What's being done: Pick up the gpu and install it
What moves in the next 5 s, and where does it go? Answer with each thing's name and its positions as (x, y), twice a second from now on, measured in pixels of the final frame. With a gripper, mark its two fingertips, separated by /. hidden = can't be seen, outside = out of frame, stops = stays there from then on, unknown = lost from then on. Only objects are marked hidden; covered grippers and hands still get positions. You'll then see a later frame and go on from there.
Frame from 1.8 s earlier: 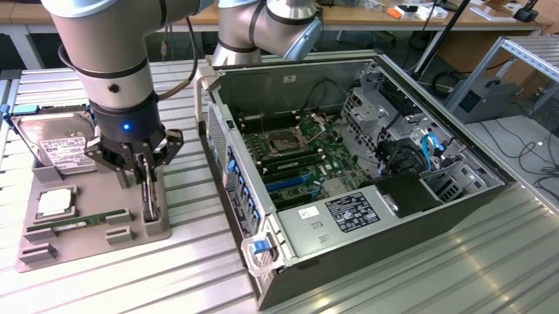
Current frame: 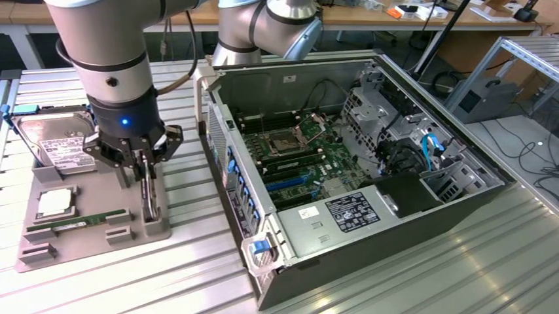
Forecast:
graphics card: (148, 184) (147, 183) (147, 182) (147, 181) (147, 179) (146, 178) (146, 177) (146, 176) stops
gripper: (153, 175)/(141, 177) (152, 174)/(141, 176) (152, 173)/(141, 175) (152, 172)/(140, 173) (151, 170)/(140, 172) (151, 169)/(139, 170) (151, 168)/(139, 169) (151, 166)/(139, 168) stops

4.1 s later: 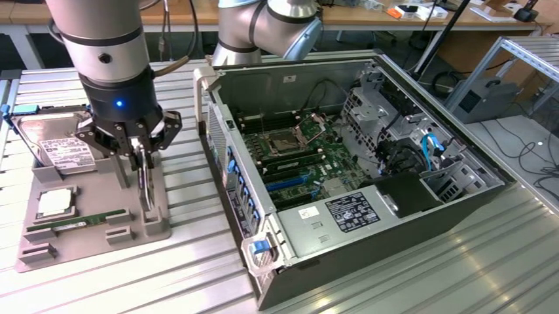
graphics card: (145, 174) (144, 173) (144, 172) (143, 171) (143, 169) (143, 168) (142, 166) stops
gripper: (150, 165)/(138, 166) (150, 163)/(138, 164) (150, 162)/(138, 163) (149, 160)/(137, 162) (149, 158)/(137, 160) (148, 157)/(136, 158) (148, 155)/(136, 157) (148, 154)/(135, 155) stops

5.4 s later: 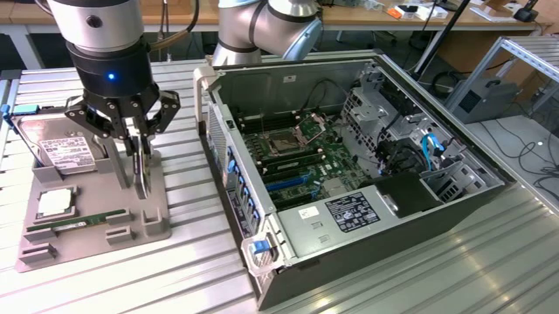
graphics card: (141, 161) (141, 160) (140, 159) (140, 158) (140, 157) (139, 155) (139, 154) (139, 153) stops
gripper: (147, 149)/(134, 151) (146, 148)/(134, 150) (146, 147)/(133, 148) (146, 145)/(133, 147) (145, 144)/(133, 146) (145, 143)/(132, 145) (145, 142)/(132, 143) (145, 141)/(132, 142) stops

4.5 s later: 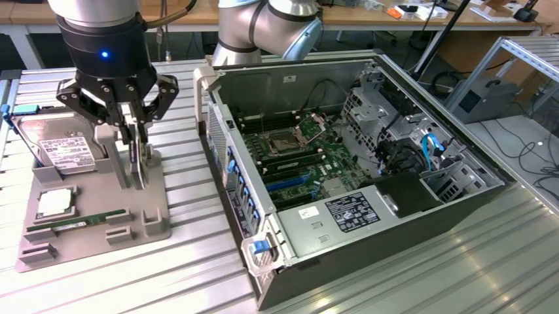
graphics card: (138, 151) (138, 150) (137, 148) (137, 147) (136, 146) (136, 144) (136, 143) (135, 142) (135, 140) stops
gripper: (144, 138)/(131, 140) (144, 137)/(130, 138) (144, 136)/(130, 137) (143, 134)/(130, 136) (143, 133)/(129, 134) (142, 131)/(129, 133) (142, 130)/(128, 131) (142, 128)/(128, 129) (141, 126)/(127, 128) stops

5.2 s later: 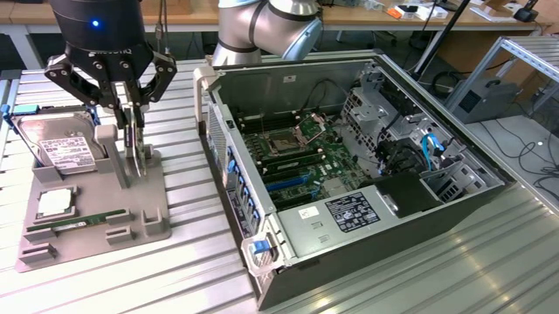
graphics card: (134, 137) (133, 135) (133, 134) (133, 132) (132, 131) (131, 130) (131, 128) (130, 126) (130, 125) stops
gripper: (140, 123)/(126, 124) (140, 121)/(126, 122) (140, 119)/(125, 120) (139, 118)/(125, 119) (139, 116)/(125, 118) (139, 115)/(124, 116) (138, 113)/(124, 114) (138, 112)/(123, 113) (138, 110)/(123, 111) stops

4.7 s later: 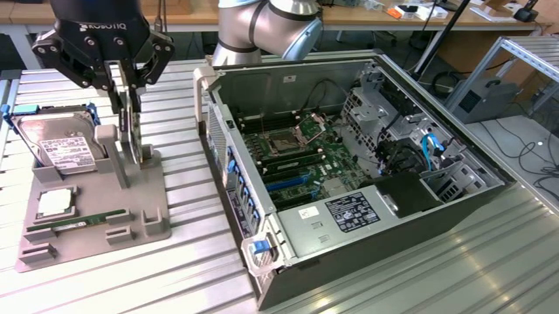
graphics card: (129, 123) (129, 122) (129, 120) (128, 119) (128, 117) (127, 115) (127, 114) (127, 112) (126, 110) (125, 107) (125, 104)
gripper: (137, 107)/(122, 109) (137, 106)/(122, 107) (136, 104)/(121, 105) (136, 103)/(121, 104) (135, 100)/(120, 102) (135, 99)/(120, 100) (134, 96)/(119, 97) (134, 94)/(118, 95) (133, 91)/(117, 92) (133, 89)/(117, 90) (132, 86)/(116, 87)

